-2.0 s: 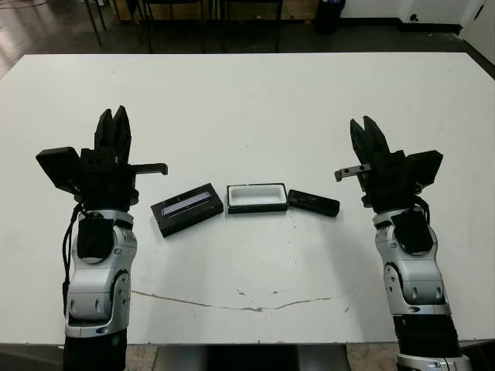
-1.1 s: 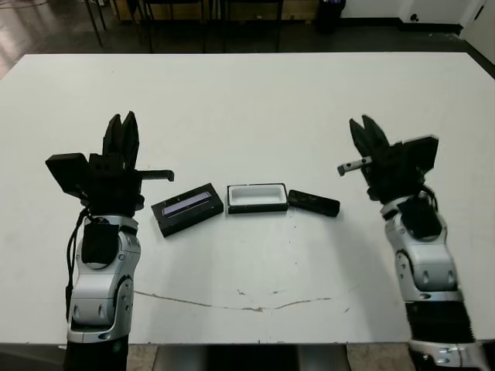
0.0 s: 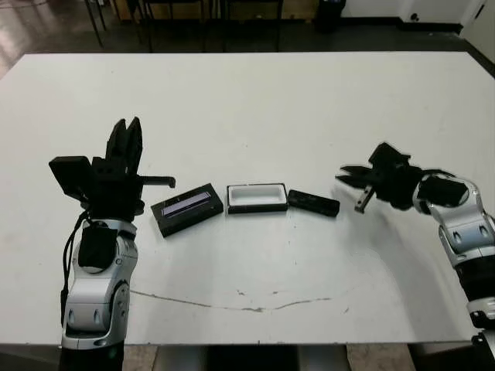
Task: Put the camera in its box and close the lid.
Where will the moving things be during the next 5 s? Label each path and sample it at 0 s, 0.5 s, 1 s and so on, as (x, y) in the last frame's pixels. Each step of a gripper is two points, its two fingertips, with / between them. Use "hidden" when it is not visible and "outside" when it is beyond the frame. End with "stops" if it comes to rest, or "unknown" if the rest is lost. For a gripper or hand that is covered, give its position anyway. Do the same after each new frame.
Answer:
right gripper: (335, 177)/(340, 168) (328, 201)/(333, 192) (330, 203)/(335, 194) (332, 204)/(336, 196) (334, 202)/(340, 194) (336, 198)/(343, 190) (334, 197)/(347, 185) (315, 209)/(348, 182) (304, 215)/(346, 184) (302, 223)/(337, 195) (309, 219)/(333, 198)

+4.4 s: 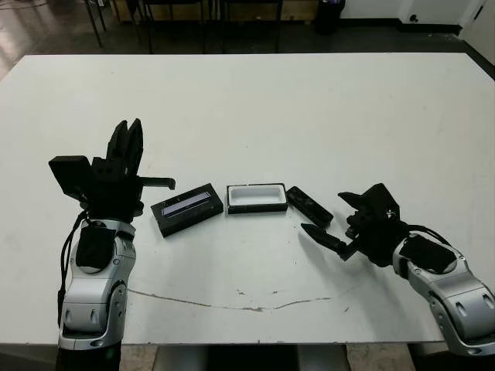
small black camera: (310, 207) (311, 206) (313, 205) (326, 160) (304, 147) (281, 171) (276, 182) (273, 181) (268, 188) (264, 191) (261, 192)
right gripper: (301, 224)/(338, 194) (307, 220)/(334, 198) (314, 216)/(330, 201) (328, 171)/(338, 159) (309, 157)/(314, 143) (291, 179)/(291, 161) (288, 189)/(286, 169) (284, 188)/(281, 167) (280, 194)/(277, 174) (276, 197)/(273, 177) (267, 196)/(266, 174)

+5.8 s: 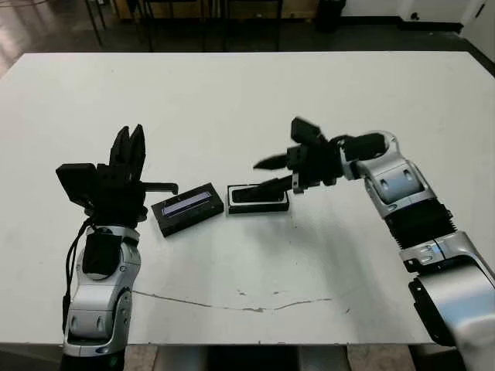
left gripper: (128, 126)/(140, 124) (128, 126)/(140, 124) (121, 125)/(135, 124) (114, 121)/(137, 132) (133, 125)/(164, 161) (164, 146)/(184, 200) (167, 162)/(183, 216) (167, 174)/(182, 228) (156, 181)/(179, 230) (159, 197)/(178, 232) (164, 205)/(178, 228)
right gripper: (251, 192)/(253, 167) (254, 166)/(278, 123) (272, 145)/(306, 104) (314, 137)/(335, 120) (340, 136)/(349, 128) (340, 138)/(349, 130) (337, 143)/(346, 135) (336, 146)/(344, 138) stops

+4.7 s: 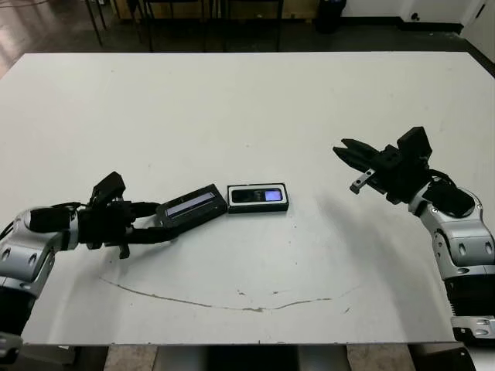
black box lid with stripe: (192, 210) (192, 204) (196, 172) (216, 172) (230, 185) (238, 189) (244, 190) (248, 187) (248, 187) (255, 189) (258, 192)
left gripper: (165, 206)/(179, 232) (164, 203)/(177, 225) (167, 173)/(184, 196) (187, 168)/(202, 194) (202, 178)/(215, 204) (210, 183)/(220, 209) (217, 185)/(225, 213) (222, 188)/(228, 216) (221, 187)/(226, 215) (227, 181)/(230, 211) (230, 184)/(233, 214)

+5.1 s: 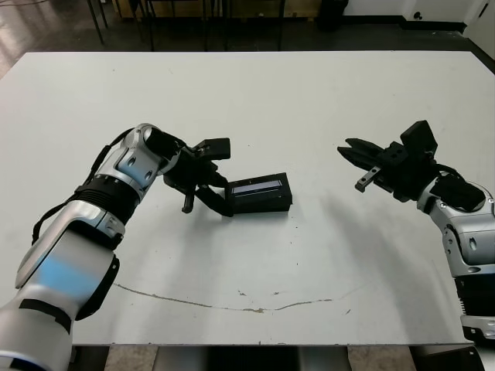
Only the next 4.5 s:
left gripper: (230, 185)/(233, 216) (230, 185)/(234, 216) (235, 183)/(240, 215) (247, 176)/(246, 230) (209, 156)/(216, 209) (160, 132)/(177, 179) (230, 124)/(251, 129) (250, 175)/(261, 179) (248, 181)/(259, 184) (247, 185)/(258, 188)

